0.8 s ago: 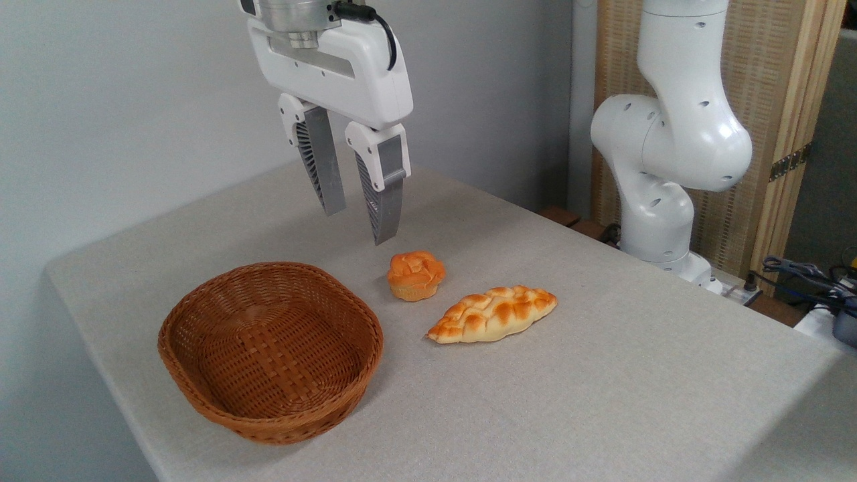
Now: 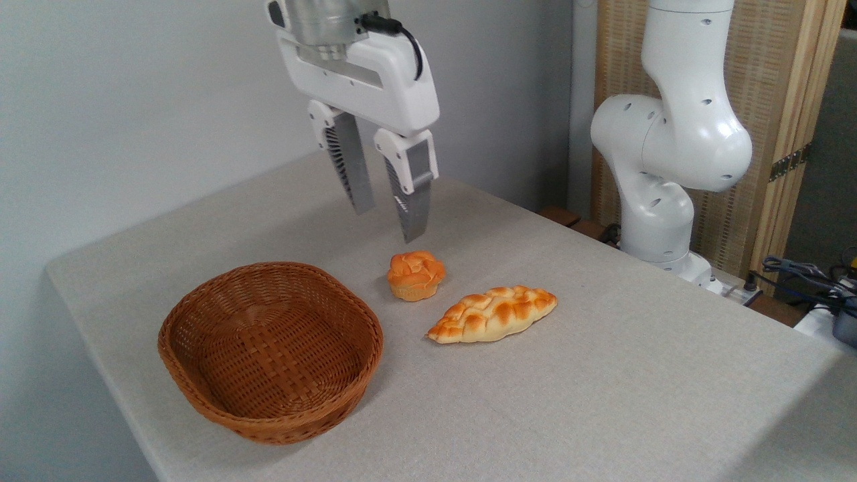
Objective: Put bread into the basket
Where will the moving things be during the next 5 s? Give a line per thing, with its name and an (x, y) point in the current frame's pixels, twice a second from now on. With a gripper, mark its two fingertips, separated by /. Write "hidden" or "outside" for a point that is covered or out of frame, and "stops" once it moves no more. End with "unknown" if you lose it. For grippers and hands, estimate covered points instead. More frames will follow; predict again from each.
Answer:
small round orange bread roll: (416, 276) (416, 276) (416, 276) (415, 270) (412, 266) (367, 275) (311, 287) (256, 300) (256, 308) (257, 316) (257, 323)
robot gripper: (364, 212)/(415, 240) (389, 223)/(414, 253) (408, 240)/(413, 270) (417, 266)/(421, 284) (415, 266)/(418, 277) (371, 276)/(372, 285) (317, 289)/(317, 299) (262, 303)/(261, 312) (276, 269)/(290, 289) (289, 236)/(319, 265) (302, 209)/(345, 246)

